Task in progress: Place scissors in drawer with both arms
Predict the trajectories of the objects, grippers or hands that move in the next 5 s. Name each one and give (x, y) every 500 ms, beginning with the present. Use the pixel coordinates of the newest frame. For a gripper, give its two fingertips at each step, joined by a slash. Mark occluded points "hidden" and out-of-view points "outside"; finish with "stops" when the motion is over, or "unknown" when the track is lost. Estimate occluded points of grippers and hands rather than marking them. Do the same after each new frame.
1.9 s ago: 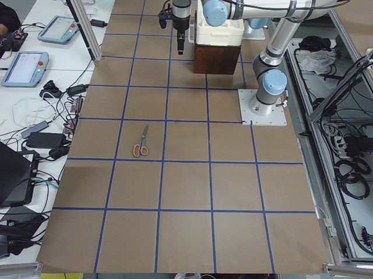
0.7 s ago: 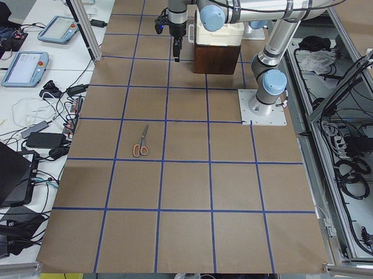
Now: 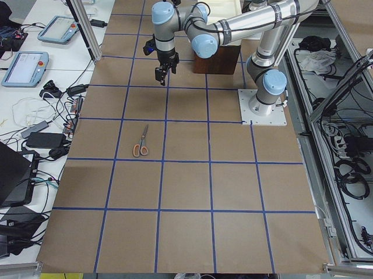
orange-handled scissors: (142, 143) (142, 143) (142, 143) (142, 143) (142, 143) (142, 143) (141, 143) (140, 143) (138, 141) (138, 132) (140, 117)
robot's left gripper: (163, 86)/(173, 75) (156, 107)/(170, 98) (148, 124)/(164, 117) (140, 132)/(157, 130) (136, 138)/(152, 137) (134, 141)/(149, 141) (135, 141)/(148, 142) (137, 142)/(145, 143) (137, 141)/(143, 141) (135, 128)/(142, 129) (136, 110)/(142, 111)
robot's right gripper: (175, 13)/(165, 8) (187, 11)/(176, 10) (184, 11)/(172, 11) (183, 19)/(169, 21) (185, 25)/(172, 30) (186, 30)/(174, 35) (189, 32)/(176, 37) (189, 33)/(177, 38) stops

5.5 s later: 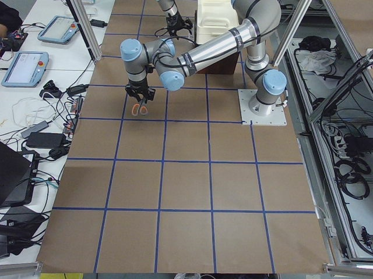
wooden drawer with white handle: (208, 38) (208, 38) (205, 38) (203, 38) (200, 38) (196, 38) (193, 38) (189, 38) (187, 38) (184, 38) (182, 38)
robot's left gripper: (140, 102)/(147, 103) (144, 102)/(150, 103) (145, 102)/(152, 102) (145, 102)/(152, 103) (146, 102)/(153, 103) stops
robot's right gripper: (191, 36)/(179, 41) (190, 36)/(178, 41) (189, 36)/(177, 41) (186, 37)/(174, 41) (183, 36)/(170, 40) (178, 38)/(166, 41) (175, 37)/(162, 41) (172, 38)/(159, 41) (168, 38)/(155, 40) (165, 37)/(152, 39) (163, 38)/(150, 39)

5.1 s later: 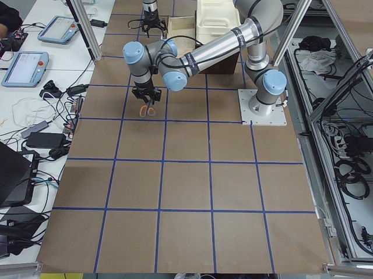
orange-handled scissors: (149, 103) (149, 103) (149, 103) (149, 93) (150, 81) (155, 66) (163, 50) (170, 36) (176, 36) (178, 37) (178, 40)
robot's left gripper: (148, 104)/(154, 104) (148, 104)/(154, 105) (148, 104)/(154, 104) (148, 102)/(155, 103) (148, 86)/(154, 87) (151, 64)/(157, 65) (160, 46)/(166, 47) (168, 38)/(173, 39) (175, 39)/(181, 39) (177, 36)/(183, 37) (177, 35)/(183, 37)
robot's right gripper: (163, 38)/(149, 39) (162, 38)/(148, 39) (161, 38)/(148, 39) (161, 33)/(147, 34) (162, 19)/(148, 17) (171, 8)/(158, 6) (171, 4)/outside outside outside (173, 1)/outside outside

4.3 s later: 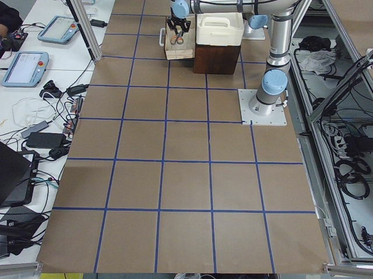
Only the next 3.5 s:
orange-handled scissors: (178, 35) (178, 39) (178, 42) stops
robot's left gripper: (177, 36)/(182, 37) (178, 35)/(183, 36) (175, 33)/(184, 35) (166, 28)/(179, 28) (159, 36)/(169, 30) (160, 48)/(165, 37) (164, 54)/(166, 43) (166, 55)/(168, 43)
robot's right gripper: (174, 1)/outside (172, 0)/outside outside outside outside outside outside outside

